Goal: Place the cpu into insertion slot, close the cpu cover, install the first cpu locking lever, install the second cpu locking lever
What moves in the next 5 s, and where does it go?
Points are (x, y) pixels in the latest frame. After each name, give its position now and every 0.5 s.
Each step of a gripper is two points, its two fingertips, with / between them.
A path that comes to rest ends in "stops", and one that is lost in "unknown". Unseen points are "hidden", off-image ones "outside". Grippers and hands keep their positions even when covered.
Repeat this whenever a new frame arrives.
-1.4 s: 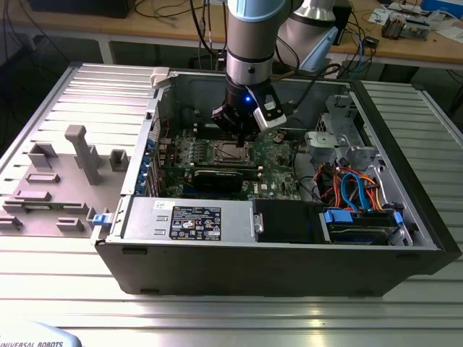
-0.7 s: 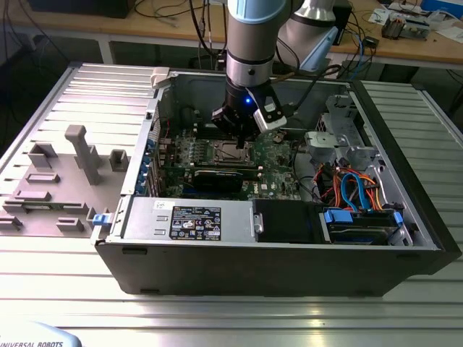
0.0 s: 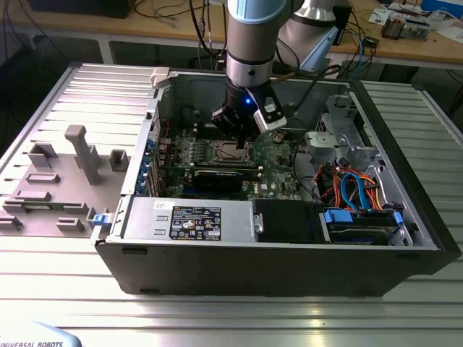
gripper: (241, 147)/(240, 147) (241, 147)/(240, 147) (241, 147)/(240, 147) (241, 150)/(240, 150) (241, 154)/(241, 154) (240, 157)/(240, 157) (235, 157)/(235, 157) (229, 158)/(228, 158) (224, 159)/(224, 159) (223, 161)/(223, 161) (221, 161)/(220, 161)

